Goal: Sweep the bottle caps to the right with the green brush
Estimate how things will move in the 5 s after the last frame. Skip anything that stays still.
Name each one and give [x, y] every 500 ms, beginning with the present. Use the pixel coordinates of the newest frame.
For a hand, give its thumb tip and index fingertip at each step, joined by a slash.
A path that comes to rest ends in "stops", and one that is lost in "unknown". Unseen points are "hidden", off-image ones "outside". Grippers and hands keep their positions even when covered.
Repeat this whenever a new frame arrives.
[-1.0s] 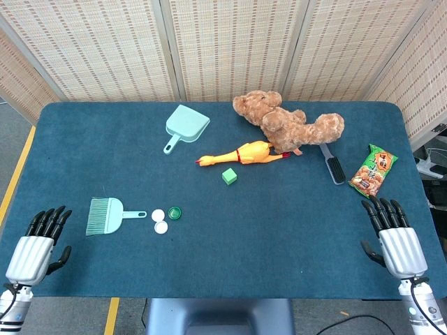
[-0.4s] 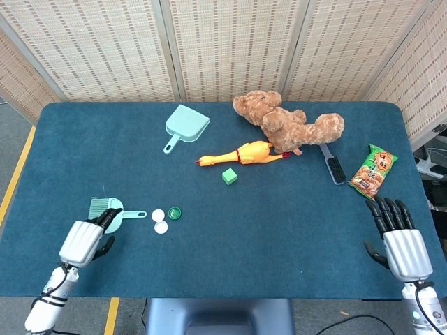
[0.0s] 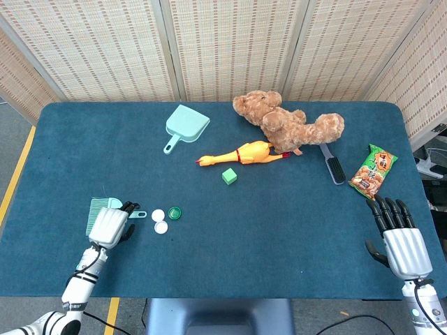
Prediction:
green hand brush: [112, 216] [112, 216] [112, 216] [113, 215] [116, 211] [122, 207] [129, 210] [139, 217] [148, 220] [161, 221] [180, 223]
white bottle cap: [158, 215] [158, 215] [158, 215] [158, 215] [158, 215] [158, 215] [158, 215] [158, 215] [158, 215] [167, 215] [185, 216]
white bottle cap: [161, 227] [161, 227] [161, 227] [161, 227] [161, 227] [161, 227] [161, 227] [161, 227] [161, 227] [168, 227] [185, 228]
green bottle cap: [175, 213] [175, 213] [175, 213] [175, 213] [175, 213] [175, 213] [175, 213] [175, 213] [175, 213] [181, 212] [194, 208]
left robot hand: [133, 225]/[138, 207] [137, 220]/[144, 205] [136, 219]/[141, 206] [136, 218]/[140, 208] [136, 216]/[140, 205] [135, 208]/[136, 196] [137, 206]/[135, 193] [142, 210]/[139, 198] [150, 213]/[147, 201] [164, 214]/[162, 202] [183, 217]/[181, 205]
right robot hand: [367, 241]/[368, 200] [368, 241]/[369, 200] [368, 242]/[369, 201] [367, 244]/[367, 202] [365, 245]/[365, 204] [363, 247]/[362, 205] [362, 247]/[360, 206] [362, 248]/[360, 206] [363, 248]/[362, 207] [363, 247]/[362, 207] [366, 247]/[366, 206]

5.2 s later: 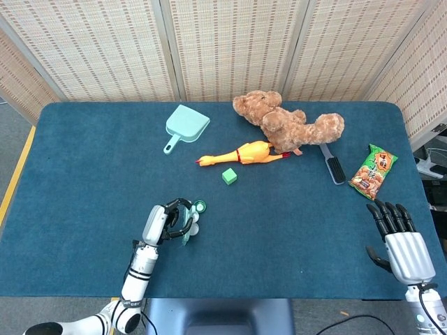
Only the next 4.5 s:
green hand brush: [188, 224] [191, 218] [186, 210] [198, 213] [200, 213] [177, 204] [146, 210] [134, 212] [134, 215] [135, 216]
white bottle cap: [193, 216] [203, 216] [206, 215] [207, 216] [210, 217] stops
white bottle cap: [193, 228] [201, 230] [202, 230] [204, 230] [209, 231] stops
green bottle cap: [200, 206] [202, 204] [202, 204] [202, 204] hidden [211, 204] stops
left robot hand: [191, 219]/[190, 207] [196, 214]/[195, 202] [192, 206]/[192, 193] [205, 211]/[205, 198] [207, 214]/[210, 202] [187, 212]/[191, 201] [162, 224]/[169, 214] [152, 223]/[159, 212] [155, 225]/[167, 198] [119, 235]/[121, 199]

